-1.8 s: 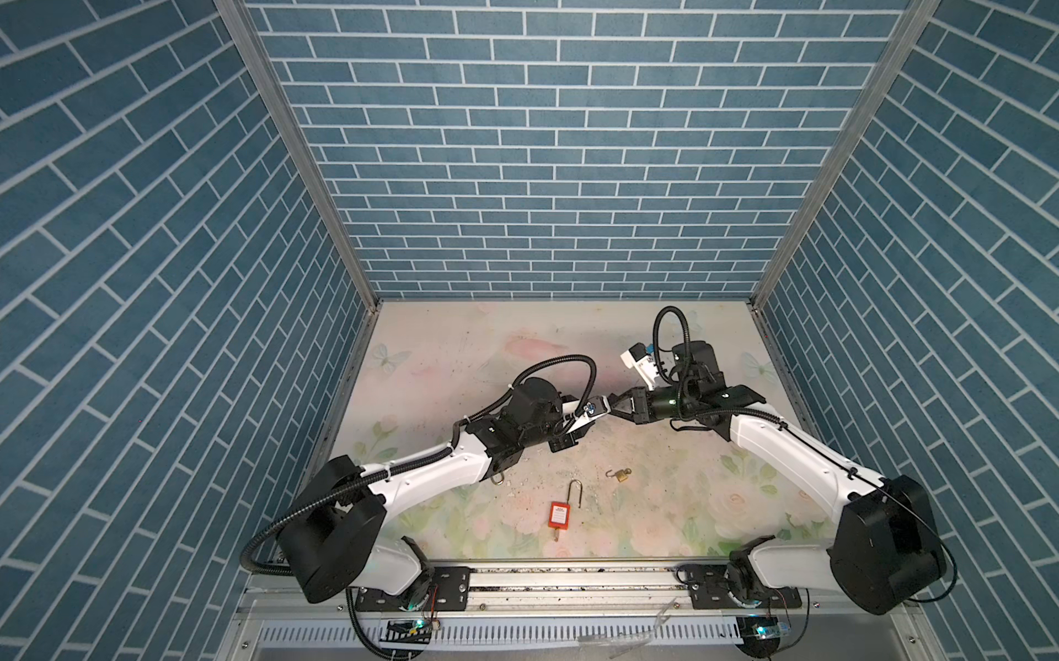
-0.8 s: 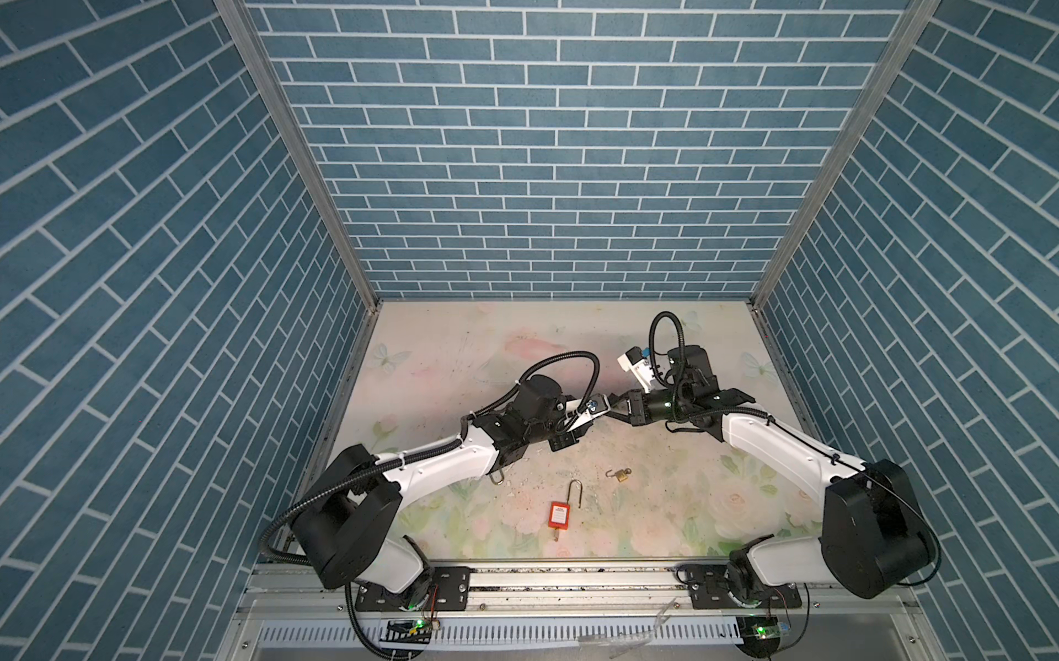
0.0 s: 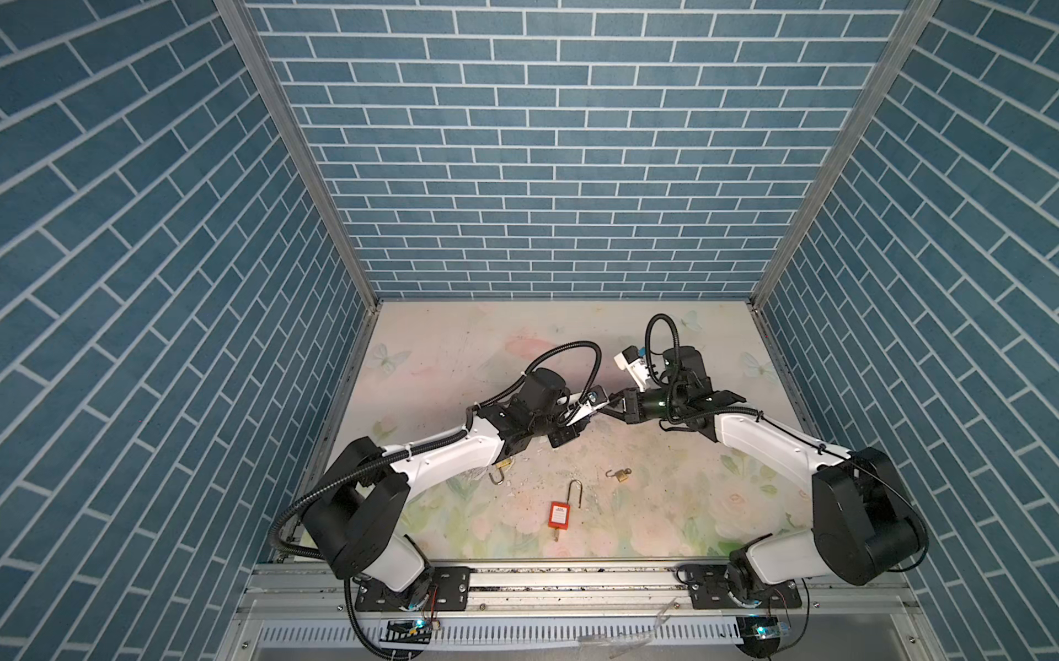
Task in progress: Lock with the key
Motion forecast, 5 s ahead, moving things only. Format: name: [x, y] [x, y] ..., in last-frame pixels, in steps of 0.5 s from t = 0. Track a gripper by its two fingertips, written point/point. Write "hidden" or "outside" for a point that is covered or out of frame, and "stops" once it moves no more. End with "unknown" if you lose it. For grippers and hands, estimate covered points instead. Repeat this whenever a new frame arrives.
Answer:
robot's left gripper: [584, 405]/[590, 421] [583, 405]/[590, 420] [581, 403]/[588, 418] [577, 402]/[585, 416] [577, 414]/[583, 430] [579, 426]/[580, 443] [590, 430]/[590, 448] [587, 422]/[589, 439] stops
robot's right gripper: [596, 409]/[596, 409] [594, 409]/[594, 409] [591, 406]/[592, 406] [587, 406]/[588, 406] [590, 417]/[591, 417] [592, 432]/[593, 432] stops

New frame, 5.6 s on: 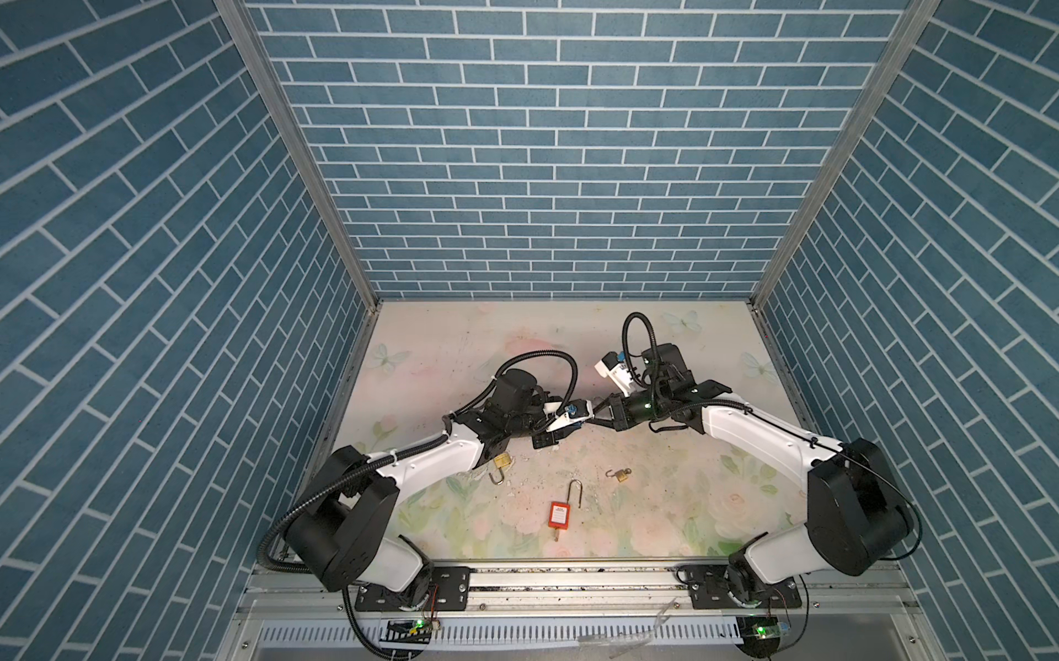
robot's right gripper: [586, 420]/[587, 419] [583, 418]/[584, 418] [580, 416]/[581, 416] [579, 417]/[580, 417] [578, 415]/[579, 414] [576, 412]/[577, 412] [575, 413]/[576, 413] [572, 416]/[573, 416] [571, 420]/[572, 420] [580, 415]/[581, 415] [595, 406]/[603, 406]

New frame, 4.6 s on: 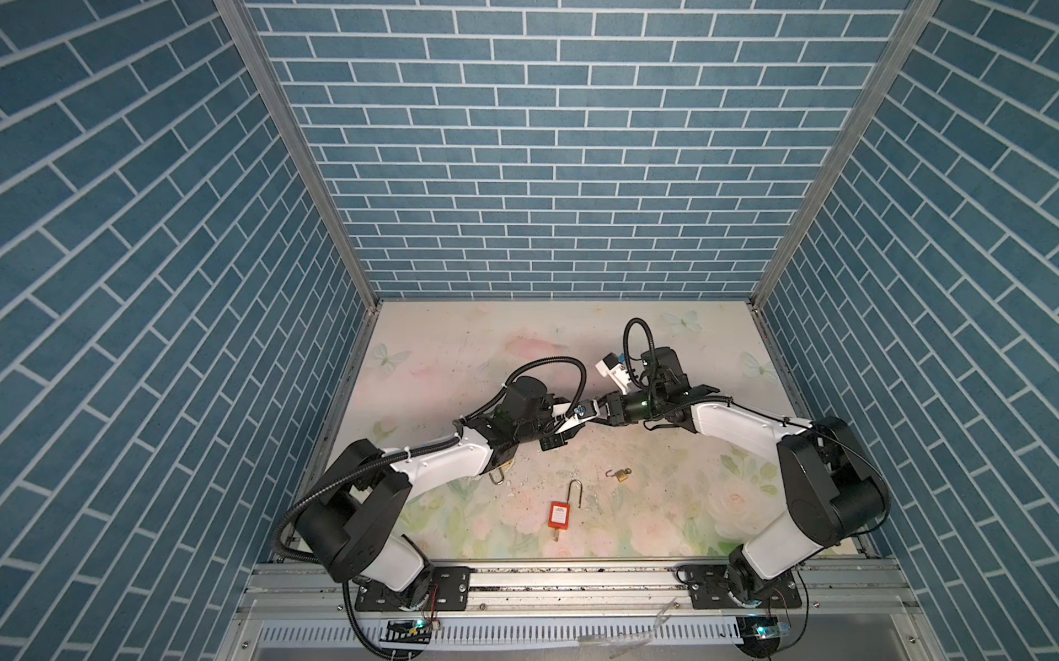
robot's right gripper: [582, 416]/[584, 416] [597, 407]/[606, 407] [591, 425]/[597, 425] [589, 427]/[591, 427] [587, 422]/[590, 422] [588, 421]/[589, 421] [585, 423]/[586, 423] [578, 424]/[579, 424] [574, 422]/[575, 422] [573, 423]/[574, 423] [615, 368]/[625, 366]

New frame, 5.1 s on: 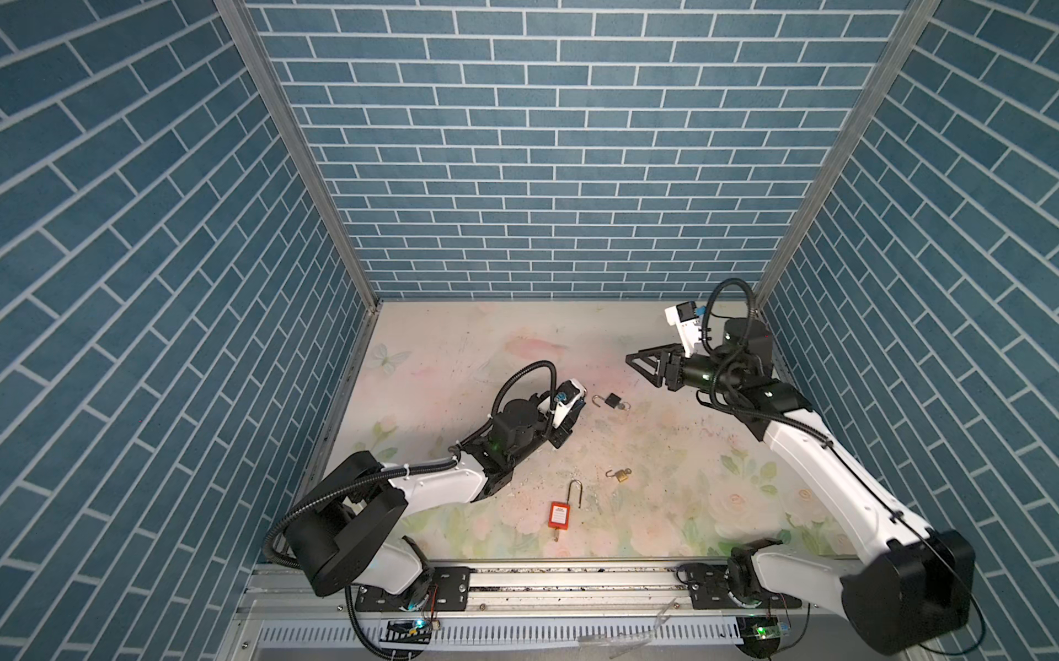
blue padlock: [576, 395] [549, 389] [542, 392] [539, 391] [506, 376] hidden hidden hidden [515, 403] [515, 403] hidden
small silver key: hidden [556, 405] [555, 404] [552, 402] [553, 408] [552, 410] [547, 406] [551, 400] [539, 395] [528, 403] hidden
robot's left gripper: [572, 391]/[583, 403] [545, 386]/[555, 380] [541, 393]/[549, 384] [539, 393]/[546, 383] [526, 386]/[532, 375] [493, 354]/[503, 344] [500, 409]/[513, 404] [505, 406]/[526, 402] [462, 360]/[497, 352] [430, 371]/[465, 358] [437, 373]/[471, 361]
robot's right gripper: [627, 359]/[638, 355] [585, 410]/[595, 403] [561, 398]/[569, 392] [552, 400]/[553, 400] [553, 403]/[553, 403] [560, 404]/[560, 404] [553, 407]/[553, 407] [555, 403]/[555, 403] [543, 397]/[544, 397] [529, 402]/[530, 402] [528, 402]/[536, 402]

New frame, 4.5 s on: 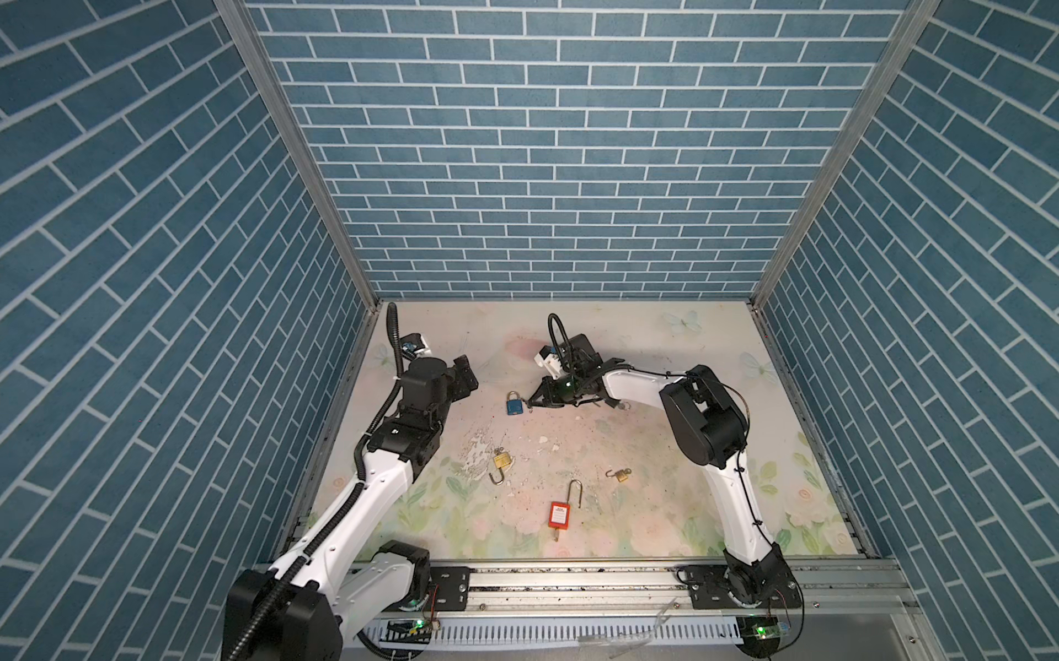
black padlock: [611, 400] [611, 400] [611, 400] [611, 400] [610, 401] [607, 404] [588, 410] hidden hidden [577, 417] [577, 420]
robot's left gripper: [430, 371]/[465, 358] [437, 373]/[471, 361] [460, 384]/[488, 370] [561, 401]/[588, 387] [605, 402]/[626, 388] [600, 402]/[614, 393] [562, 410]/[578, 404] [568, 424]/[589, 415] stops
robot's right gripper: [529, 402]/[530, 402] [528, 402]/[536, 402] [595, 376]/[615, 376] [660, 403]/[683, 411] [671, 414]/[694, 424] [670, 411]/[692, 420] [668, 409]/[690, 418] [665, 409]/[685, 418] [665, 408]/[685, 416] [665, 408]/[685, 416] [669, 395]/[689, 404]

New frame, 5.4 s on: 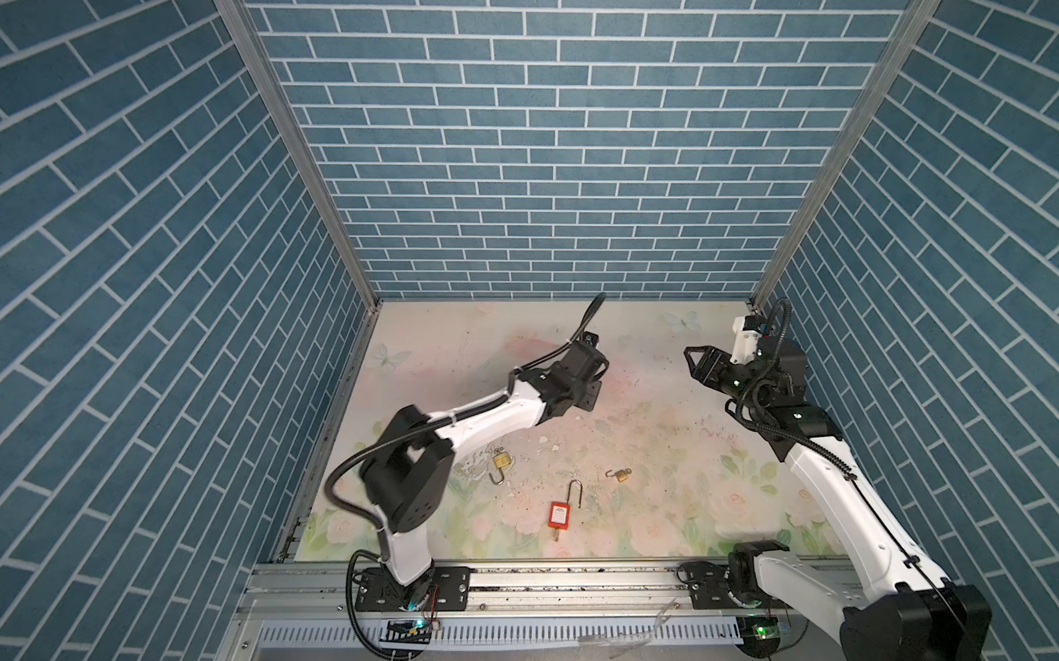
black padlock: hidden [584, 413] [585, 413] [589, 414] [589, 412] [589, 411] [591, 410] [587, 407] [586, 407] [589, 407] [592, 390]
robot's left gripper: [578, 381]/[590, 385] [583, 415]/[586, 430] [589, 412]/[591, 426] [591, 409]/[593, 423] [593, 409]/[596, 423] [593, 409]/[595, 424] [591, 406]/[594, 420] [587, 400]/[591, 414] [585, 404]/[589, 418] [586, 405]/[591, 418] [591, 388]/[600, 400]
robot's right gripper: [686, 350]/[705, 358] [630, 368]/[645, 366] [600, 400]/[613, 396] [606, 407]/[614, 404] [606, 410]/[615, 406] [603, 414]/[608, 411] [603, 410]/[603, 410] [597, 404]/[598, 404] [593, 407]/[593, 407] [591, 409]/[592, 408] [607, 386]/[611, 385]

